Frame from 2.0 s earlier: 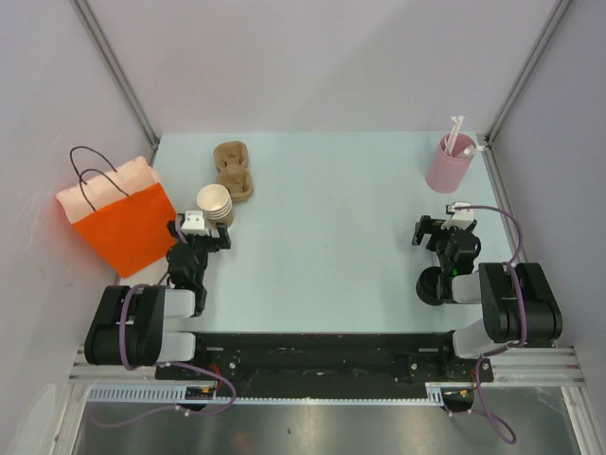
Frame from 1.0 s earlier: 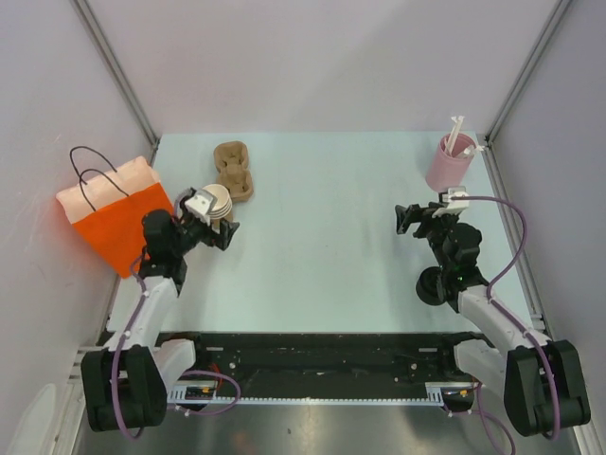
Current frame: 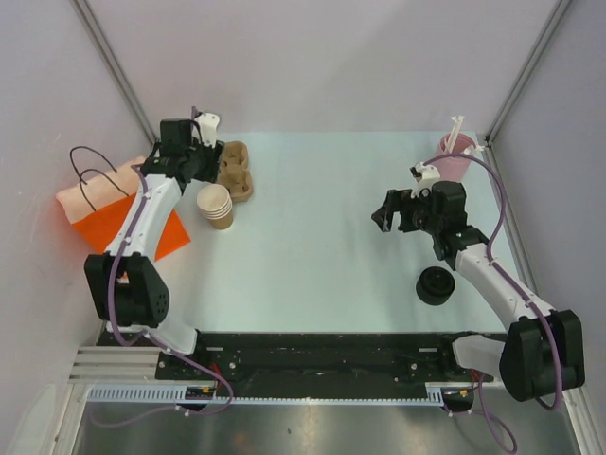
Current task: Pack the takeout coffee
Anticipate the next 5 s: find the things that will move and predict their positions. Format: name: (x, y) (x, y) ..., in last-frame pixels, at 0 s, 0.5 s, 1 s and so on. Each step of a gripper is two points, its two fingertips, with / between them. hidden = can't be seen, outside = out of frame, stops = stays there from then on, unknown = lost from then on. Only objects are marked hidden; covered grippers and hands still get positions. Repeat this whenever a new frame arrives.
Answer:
brown paper cup: (215, 203) (215, 203) (221, 199) (227, 204) (231, 209) (233, 213) (233, 213) (233, 212) (233, 211) (230, 208) (221, 199)
brown paper cup: (216, 206) (216, 206) (221, 204) (227, 208) (231, 214) (234, 217) (234, 217) (233, 215) (232, 214) (229, 213) (220, 213)
stack of brown paper cups: (217, 210) (217, 210) (223, 210) (228, 213) (232, 219) (235, 222) (235, 222) (233, 221) (230, 218) (228, 218) (221, 219)
robot's left gripper: (200, 166)/(216, 171) (202, 182)/(212, 185) (205, 188)/(205, 188) (213, 195)/(213, 195) (216, 202)/(216, 202) (218, 204)/(218, 204) (219, 204)/(219, 204) (220, 202)/(220, 202) (223, 198)/(223, 198) (217, 196)/(217, 196) (204, 187)/(204, 187)
robot's right gripper: (373, 215)/(399, 211) (371, 220)/(396, 216) (369, 222)/(394, 218) (332, 223)/(355, 219) (276, 209)/(289, 211) (252, 208)/(258, 210) (249, 210)/(253, 212) (250, 209)/(252, 210) (250, 215)/(252, 216) (247, 212)/(250, 213) (243, 208)/(248, 209)

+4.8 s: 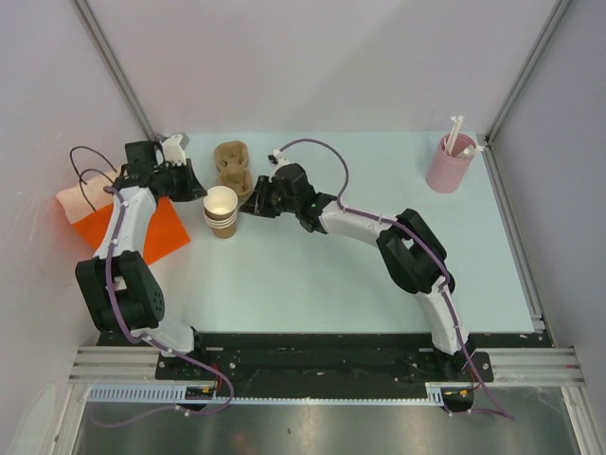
brown paper cup: (221, 205) (222, 187) (233, 177) (241, 181) (349, 185) (372, 206) stops
brown paper cup: (221, 212) (218, 214) (216, 215) (216, 215) (216, 215) (216, 215) (216, 215) (218, 214) (224, 213) (228, 217) (231, 219)
stack of brown paper cups: (222, 219) (219, 219) (218, 219) (218, 219) (218, 219) (218, 219) (218, 219) (219, 218) (225, 219) (230, 223) (233, 226)
robot's left gripper: (206, 193)/(206, 193) (195, 170)/(195, 170) (220, 163)/(220, 163) (227, 164)/(230, 165) (200, 163)/(229, 172) (188, 183)/(216, 190) (194, 196)/(216, 203) (205, 203)/(206, 203) (213, 208)/(213, 208) (219, 212)/(219, 212) (219, 212)/(219, 212)
robot's right gripper: (242, 209)/(246, 209) (240, 191)/(254, 191) (238, 165)/(261, 160) (260, 174)/(260, 174) (364, 182)/(364, 182) (387, 203)/(389, 203) (372, 196)/(391, 197) (346, 189)/(365, 187) (286, 209)/(302, 206) (251, 217)/(261, 218) (247, 218)/(255, 220)

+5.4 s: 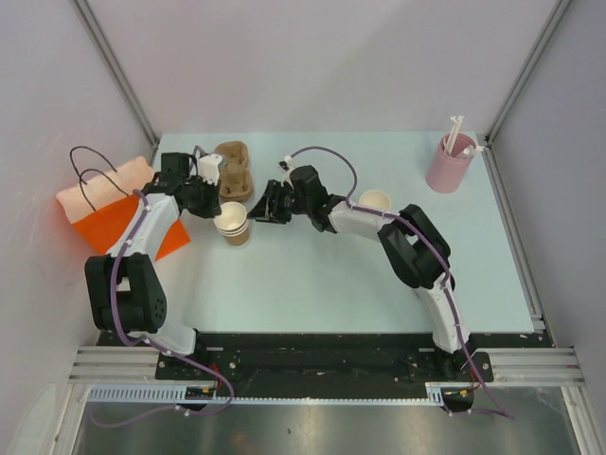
brown paper cup: (231, 219) (230, 220) (228, 219) (226, 220) (226, 215) (217, 193) (227, 185) (277, 203) (303, 215) stops
robot's left gripper: (220, 212)/(220, 212) (220, 212)/(220, 212) (219, 208)/(222, 209) (215, 206)/(221, 208) (216, 205)/(216, 205) (203, 189)/(203, 189) (214, 168)/(214, 168) (287, 192)/(287, 192) (295, 201)/(295, 201) (297, 198)/(298, 199) (286, 188)/(301, 197)
robot's right gripper: (249, 216)/(256, 218) (247, 219)/(253, 221) (246, 221)/(252, 222) (239, 215)/(246, 217) (242, 218)/(249, 220) (243, 217)/(254, 219) (259, 180)/(277, 179) (386, 166)/(411, 171) (413, 224)/(439, 223) (412, 263)/(431, 248) (424, 294)/(433, 280)

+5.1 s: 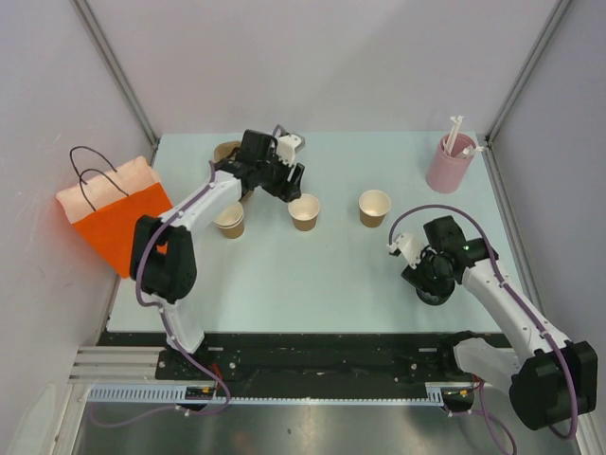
black cup lid: (437, 282) (437, 282) (437, 279) (435, 269) (368, 220) (312, 188) (307, 198) (304, 207) stops
robot's left gripper: (285, 185)/(300, 195) (284, 184)/(299, 194) (284, 184)/(299, 195) (282, 184)/(298, 194) (266, 189)/(282, 194) (254, 185)/(271, 188) (253, 188)/(270, 191) (256, 191)/(272, 194) (272, 204)/(285, 206) (274, 202)/(285, 203) (280, 198)/(289, 199)
robot's right gripper: (424, 295)/(432, 282) (426, 290)/(431, 282) (428, 286)/(428, 286) (428, 284)/(428, 284) (372, 215)/(372, 215) (302, 196)/(302, 196) (296, 208)/(296, 208) (295, 210)/(295, 210) (293, 212)/(296, 211) (289, 206)/(298, 201) (313, 196)/(327, 196)

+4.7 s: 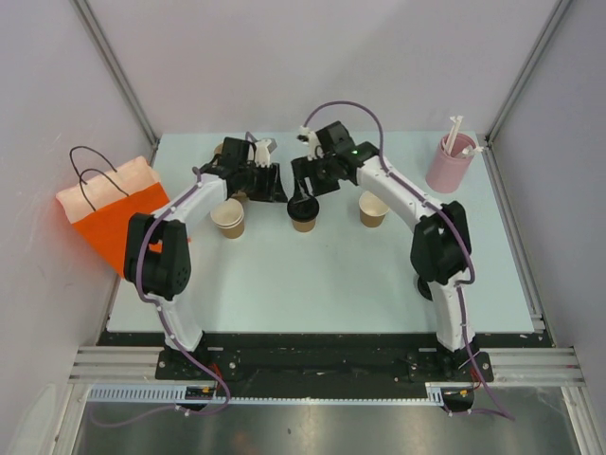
brown paper cup: (303, 213) (303, 213) (304, 214) (305, 214) (305, 214) (305, 214) (305, 214) (305, 214) (305, 215) (306, 219) (309, 225)
black cup lid: (303, 208) (303, 208) (304, 208) (305, 208) (305, 208) (305, 209) (305, 209) (305, 209) (305, 209) (305, 214) (307, 221)
robot's left gripper: (276, 199)/(287, 200) (282, 202)/(289, 202) (283, 202)/(290, 202) (284, 204)/(291, 204) (286, 205)/(292, 205) (291, 207)/(291, 207) (291, 208)/(291, 208) (292, 210)/(292, 210) (291, 208)/(291, 209) (288, 215)/(292, 215) (287, 221)/(291, 221)
robot's right gripper: (296, 200)/(314, 195) (311, 198)/(317, 198) (317, 195)/(323, 197) (321, 201)/(325, 202) (321, 207)/(325, 207) (320, 208)/(322, 209) (321, 209)/(321, 209) (320, 208)/(321, 209) (319, 206)/(321, 207) (318, 203)/(321, 203) (319, 196)/(323, 197)

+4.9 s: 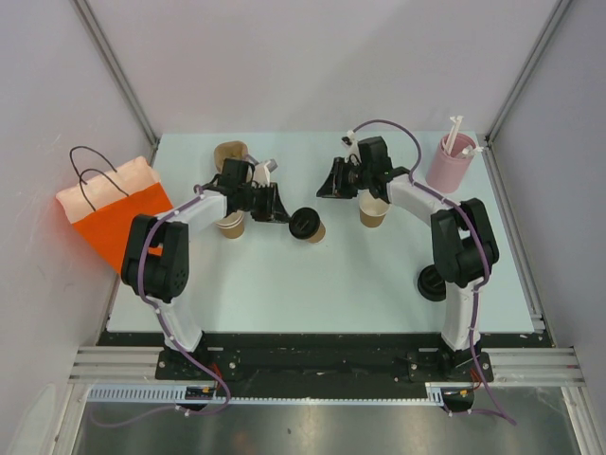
brown paper cup: (308, 226) (314, 223) (310, 224) (313, 224) (313, 224) (313, 224) (313, 224) (313, 224) (312, 220) (308, 211) (305, 204)
black cup lid: (304, 223) (314, 215) (310, 218) (313, 218) (313, 218) (313, 218) (313, 218) (313, 218) (312, 214) (308, 205) (305, 198)
robot's left gripper: (287, 221)/(291, 221) (293, 216)/(297, 216) (294, 207)/(299, 207) (295, 202)/(300, 202) (296, 210)/(301, 210) (297, 214)/(301, 214) (299, 214)/(301, 214) (300, 215)/(301, 215) (300, 212)/(300, 212) (295, 200)/(296, 200) (289, 193)/(293, 192)
robot's right gripper: (319, 194)/(322, 195) (323, 199)/(327, 200) (333, 191)/(341, 193) (328, 224)/(337, 224) (328, 224)/(335, 224) (326, 225)/(332, 226) (326, 226)/(327, 227) (327, 227)/(328, 228) (325, 226)/(326, 226) (320, 213)/(320, 214) (317, 204)/(318, 205)

